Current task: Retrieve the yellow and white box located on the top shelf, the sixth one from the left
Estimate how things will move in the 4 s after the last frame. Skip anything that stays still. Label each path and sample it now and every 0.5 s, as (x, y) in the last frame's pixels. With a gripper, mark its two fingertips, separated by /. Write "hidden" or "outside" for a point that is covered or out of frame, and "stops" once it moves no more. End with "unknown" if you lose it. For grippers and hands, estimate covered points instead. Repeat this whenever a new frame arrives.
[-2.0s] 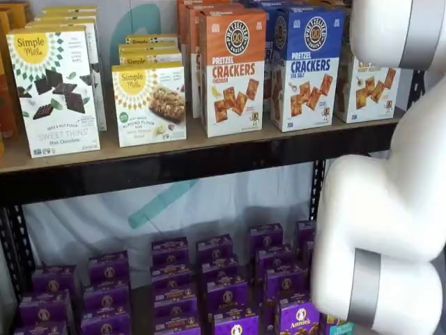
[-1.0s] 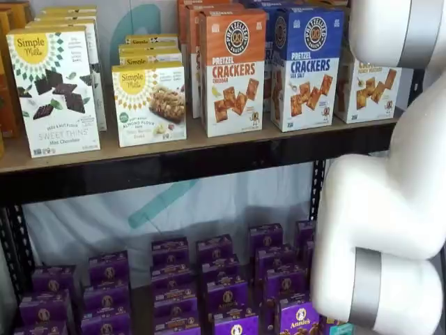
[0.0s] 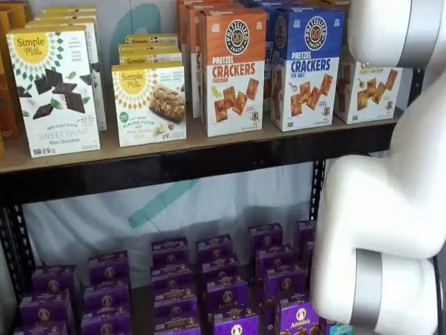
yellow and white pretzel cracker box: (370, 64) (371, 64) (371, 64) (374, 65) (379, 66) (384, 68) (388, 82) (375, 105) (362, 125)
robot gripper: (375, 28)/(404, 27) (375, 28)/(404, 27) (376, 28)/(405, 27) (379, 29)/(408, 27) (385, 30)/(414, 29) (391, 32)/(420, 30) (394, 44)/(426, 43) (378, 68)/(413, 66) (362, 88)/(400, 85)

